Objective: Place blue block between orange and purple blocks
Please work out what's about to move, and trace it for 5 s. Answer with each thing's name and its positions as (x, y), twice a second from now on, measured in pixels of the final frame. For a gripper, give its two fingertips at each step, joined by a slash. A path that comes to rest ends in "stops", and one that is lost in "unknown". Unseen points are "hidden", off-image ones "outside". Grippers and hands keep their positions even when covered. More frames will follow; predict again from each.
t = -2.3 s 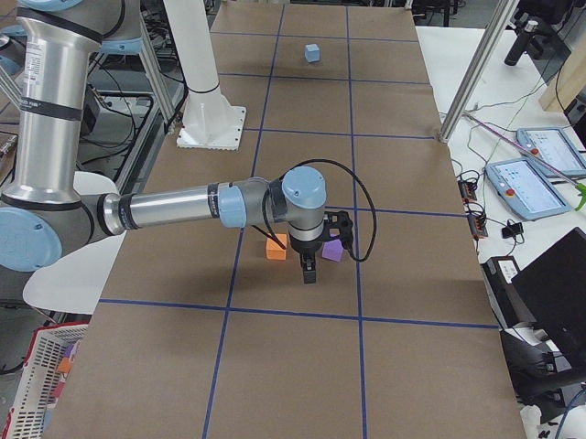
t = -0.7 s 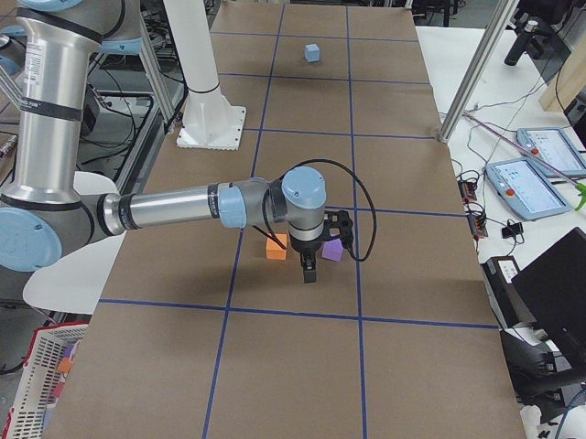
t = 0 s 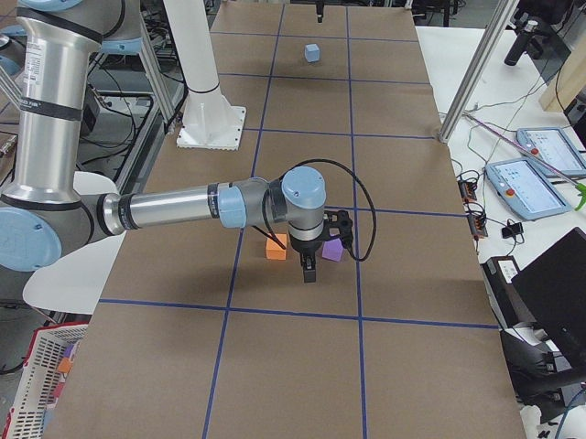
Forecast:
light blue block: (312, 53) (312, 53) (312, 53) (312, 53) (312, 53) (311, 52) (311, 51) (319, 54) (321, 71) (320, 94) (322, 117)
robot's left gripper: (320, 20)/(318, 25) (314, 37)/(316, 45) (307, 43)/(310, 51) (307, 45)/(310, 54) (309, 52)/(311, 62) (310, 57)/(311, 66) (309, 53)/(309, 60) (315, 55)/(313, 61) (324, 70)/(322, 77) (318, 106)/(317, 115) (322, 128)/(321, 137)

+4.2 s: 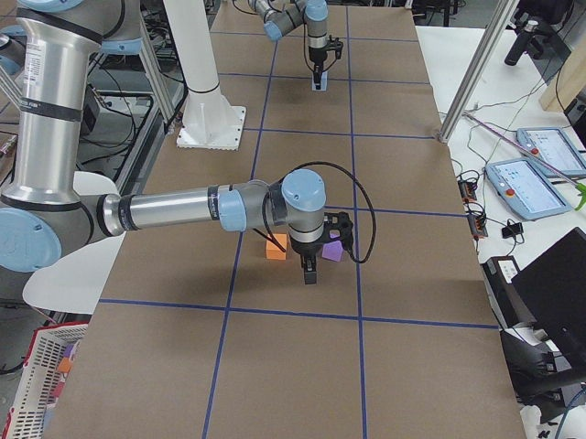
light blue block: (320, 81) (321, 104) (322, 127) hidden hidden hidden hidden (322, 129) (322, 129) (323, 129) (327, 129)
robot's left gripper: (319, 83)/(317, 91) (321, 119)/(320, 128) (322, 127)/(321, 138) (340, 95)/(339, 105) (351, 47)/(345, 58) (350, 11)/(343, 21) outside/(334, 3) outside stops
robot's right gripper: (307, 249)/(310, 279) (306, 249)/(310, 279) (309, 245)/(314, 275) (319, 220)/(329, 248) (339, 162)/(351, 188) (337, 119)/(344, 142) (328, 100)/(332, 118) (326, 99)/(329, 114) (329, 108)/(332, 121) (324, 119)/(326, 131) (320, 122)/(322, 134)

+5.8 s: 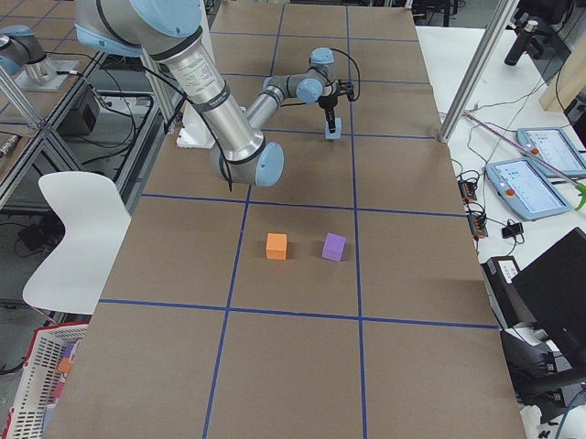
light blue block: (333, 129) (336, 147) (335, 170) (324, 207) (313, 240) (307, 243) (305, 244) (303, 244) hidden hidden hidden
robot's right gripper: (332, 124)/(334, 133) (338, 136)/(341, 146) (331, 171)/(334, 183) (316, 211)/(317, 225) (311, 232)/(312, 247) (306, 235)/(306, 249) (304, 230)/(306, 252) (309, 231)/(313, 255) (311, 261)/(319, 290) (306, 271)/(310, 304) (303, 274)/(306, 306)

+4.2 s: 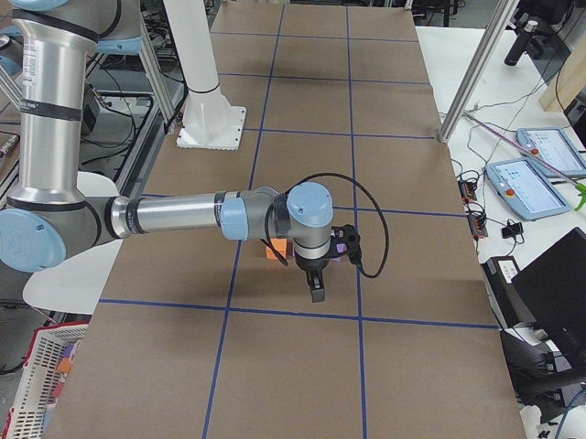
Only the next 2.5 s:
robot's right gripper: (310, 265)/(317, 296) (304, 273)/(308, 306) stops

